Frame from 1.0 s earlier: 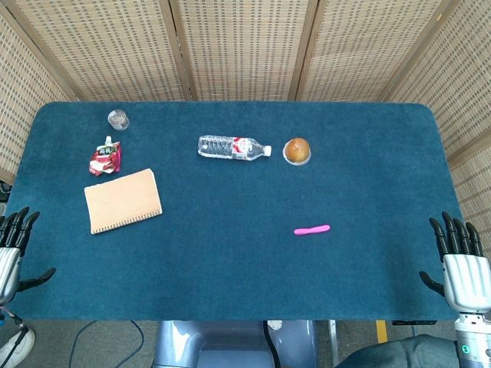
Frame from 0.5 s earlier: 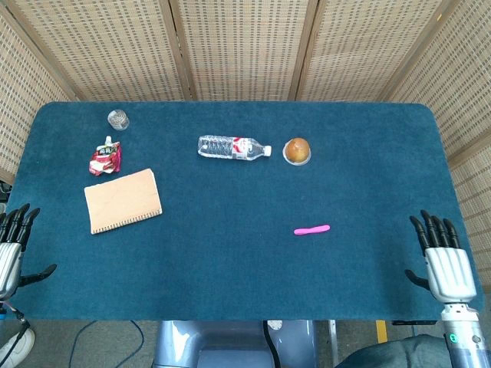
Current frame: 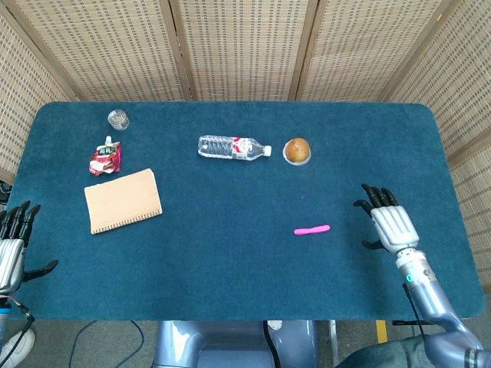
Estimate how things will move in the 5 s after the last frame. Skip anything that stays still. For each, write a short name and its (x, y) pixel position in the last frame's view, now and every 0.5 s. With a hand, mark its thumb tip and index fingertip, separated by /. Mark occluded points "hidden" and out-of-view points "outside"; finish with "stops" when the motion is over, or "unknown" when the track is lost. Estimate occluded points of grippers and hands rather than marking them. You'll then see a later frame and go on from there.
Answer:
pink modeling clay stick: (312, 230) (312, 230) (312, 230) (312, 230) (312, 230) (312, 230) (312, 232) (310, 229) (293, 226) (269, 212) (242, 209)
left robot hand: (57, 261)/(40, 205) (58, 259)/(41, 204) (59, 258)/(43, 204) (59, 258)/(43, 204) (60, 259)/(44, 204) (61, 259)/(44, 205) (61, 260)/(45, 205) (63, 261)/(48, 205) (80, 249)/(74, 193) (123, 219)/(138, 170) (171, 212)/(194, 181)
right robot hand: (363, 242)/(354, 205) (341, 233)/(336, 215) (330, 233)/(325, 221) (323, 234)/(320, 225) (321, 234)/(318, 225) (318, 235)/(315, 227) (317, 235)/(315, 228) (315, 233)/(312, 226) (299, 231)/(297, 223) (275, 217)/(273, 209) (248, 213)/(248, 206)

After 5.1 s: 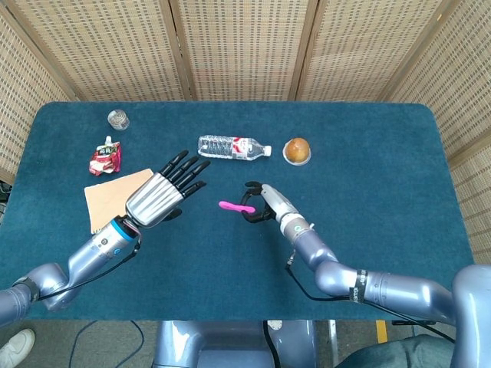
pink modeling clay stick: (237, 208) (229, 211) (228, 214) (229, 216) (230, 216) (232, 216) (234, 216) (235, 216) (236, 216) (239, 216) (242, 214)
left robot hand: (181, 211)/(206, 183) (199, 215)/(219, 192) (217, 218)/(233, 199) (229, 218)/(243, 203) (233, 218)/(244, 207) (233, 217)/(243, 207) (233, 218)/(242, 209) (234, 217)/(242, 210) (235, 217)/(240, 211) (233, 215)/(238, 210) (232, 211)/(235, 206)
right robot hand: (243, 212)/(242, 205) (235, 216)/(234, 209) (235, 219)/(234, 211) (236, 220)/(235, 213) (237, 220)/(237, 213) (239, 219)/(238, 212) (240, 219)/(240, 212) (241, 219)/(240, 212) (242, 218)/(241, 211) (244, 218)/(244, 211) (249, 217)/(248, 210)

